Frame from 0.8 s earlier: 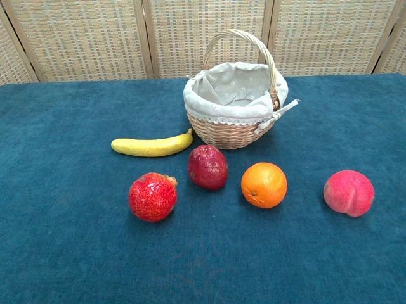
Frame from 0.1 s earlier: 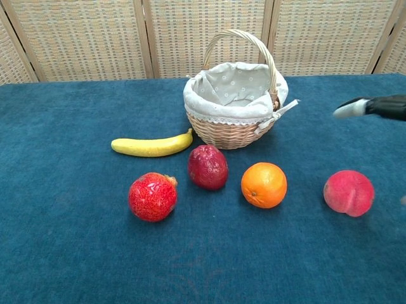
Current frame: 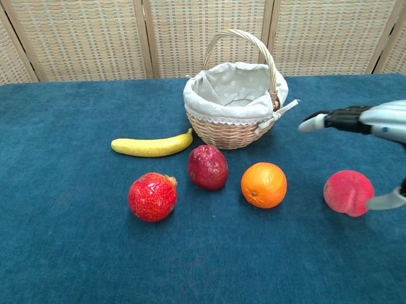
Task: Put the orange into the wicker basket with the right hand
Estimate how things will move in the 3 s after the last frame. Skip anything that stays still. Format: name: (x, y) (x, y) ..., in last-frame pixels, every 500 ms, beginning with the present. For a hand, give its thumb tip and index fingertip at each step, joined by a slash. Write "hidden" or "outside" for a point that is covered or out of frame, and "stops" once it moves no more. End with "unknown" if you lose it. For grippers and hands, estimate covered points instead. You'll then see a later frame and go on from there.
orange: (264, 185) (264, 185) (262, 164) (235, 82) (210, 70) (229, 95) (246, 106)
right robot hand: (368, 205)/(300, 128) (306, 212)/(260, 158) (263, 194)/(234, 156) (226, 111)/(206, 74) (207, 85)/(180, 34) (225, 76)/(191, 11) (318, 40)/(294, 0)

